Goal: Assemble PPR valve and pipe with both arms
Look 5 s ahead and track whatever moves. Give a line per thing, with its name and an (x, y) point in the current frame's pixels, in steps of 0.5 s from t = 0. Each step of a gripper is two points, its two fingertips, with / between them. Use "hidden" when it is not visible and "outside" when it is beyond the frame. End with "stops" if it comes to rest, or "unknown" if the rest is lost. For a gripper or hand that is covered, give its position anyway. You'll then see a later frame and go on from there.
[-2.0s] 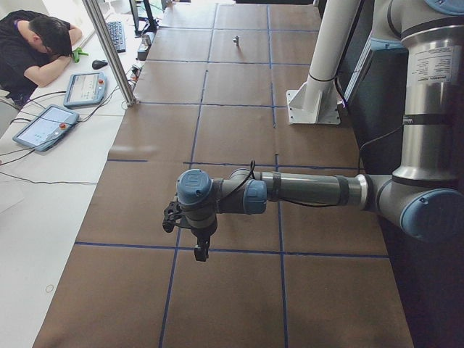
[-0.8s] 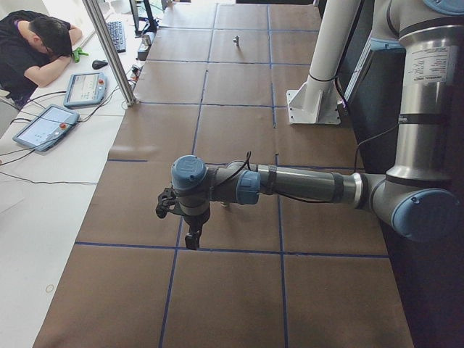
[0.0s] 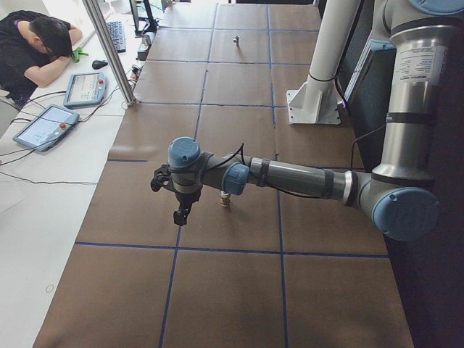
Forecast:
white and brass PPR valve: (225, 198) (225, 198) (225, 198) (225, 198) (225, 198) (225, 198) (226, 188) (226, 171) (226, 142) (225, 112) (225, 91)
robot's left gripper: (184, 224)/(195, 202) (202, 208)/(209, 187) (218, 204)/(222, 184) (220, 202)/(225, 184) (222, 203)/(226, 184) (223, 202)/(227, 186) (224, 196)/(226, 189) (224, 166)/(226, 160) (231, 122)/(232, 117) (229, 96)/(228, 91) (227, 90)/(226, 86)

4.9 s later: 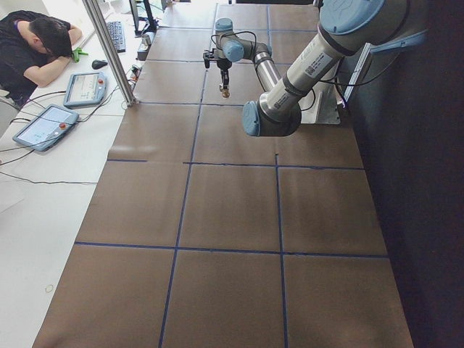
robot's left gripper: (226, 89)/(225, 85) (228, 93)/(227, 89) (227, 95)/(227, 91) (227, 97)/(226, 92) (227, 96)/(225, 86) (224, 99)/(225, 86) (214, 126)/(219, 113) (193, 182)/(204, 164) (205, 248)/(214, 223) (213, 253)/(220, 227) (213, 253)/(219, 226)
robot's right gripper: (230, 6)/outside (230, 6)/outside (230, 6)/outside (230, 6)/outside (230, 6)/outside (230, 6)/outside (229, 7)/(227, 1) (228, 9)/(226, 3) (226, 14)/(224, 8) (228, 27)/(226, 21) (236, 36)/(234, 30)

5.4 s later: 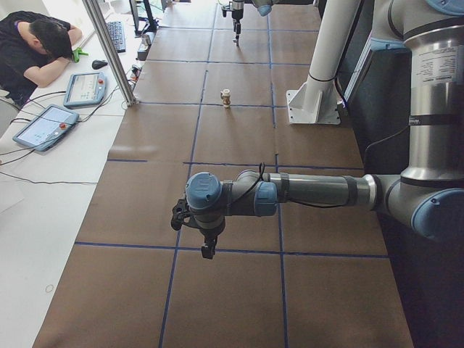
small metal pipe fitting: (236, 41) (236, 40) (235, 40) (233, 43) (230, 52) (227, 60) (225, 70) (224, 79) (225, 85) stops
robot's right gripper: (238, 40)/(236, 34) (238, 42)/(236, 36) (238, 42)/(237, 39) (233, 43)/(233, 41) (227, 52)/(225, 51) (224, 59)/(222, 57) (228, 70)/(226, 67) (226, 80)/(224, 77) (229, 85)/(226, 82) stops

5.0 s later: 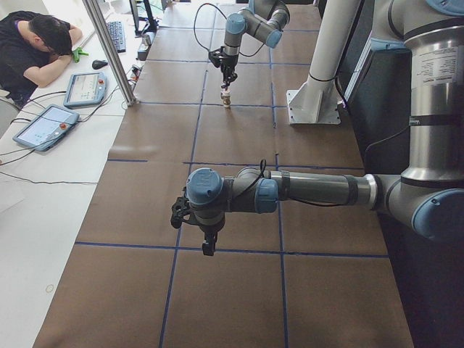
robot's left gripper: (213, 250)/(218, 224) (213, 250)/(218, 224) (213, 250)/(218, 224) (213, 250)/(218, 224) (213, 250)/(217, 224) (212, 250)/(217, 223) (212, 252)/(217, 225) (215, 254)/(220, 228) (217, 255)/(222, 229) (220, 259)/(224, 233) (221, 259)/(225, 233)
robot's right gripper: (228, 87)/(226, 84) (228, 88)/(226, 85) (229, 88)/(227, 85) (230, 89)/(227, 86) (230, 91)/(227, 87) (231, 92)/(225, 83) (222, 83)/(216, 73) (203, 64)/(200, 56) (195, 36)/(190, 29) (206, 12)/(200, 6) (221, 2)/outside

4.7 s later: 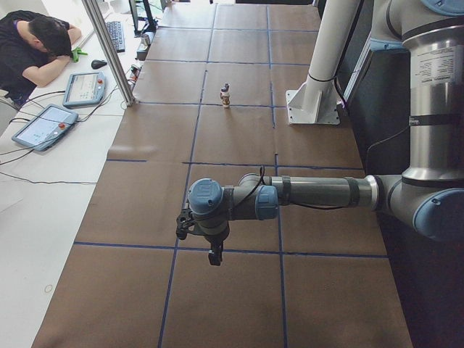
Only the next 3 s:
robot's right gripper: (212, 6)/(207, 1) (227, 2)/outside (231, 1)/outside stops

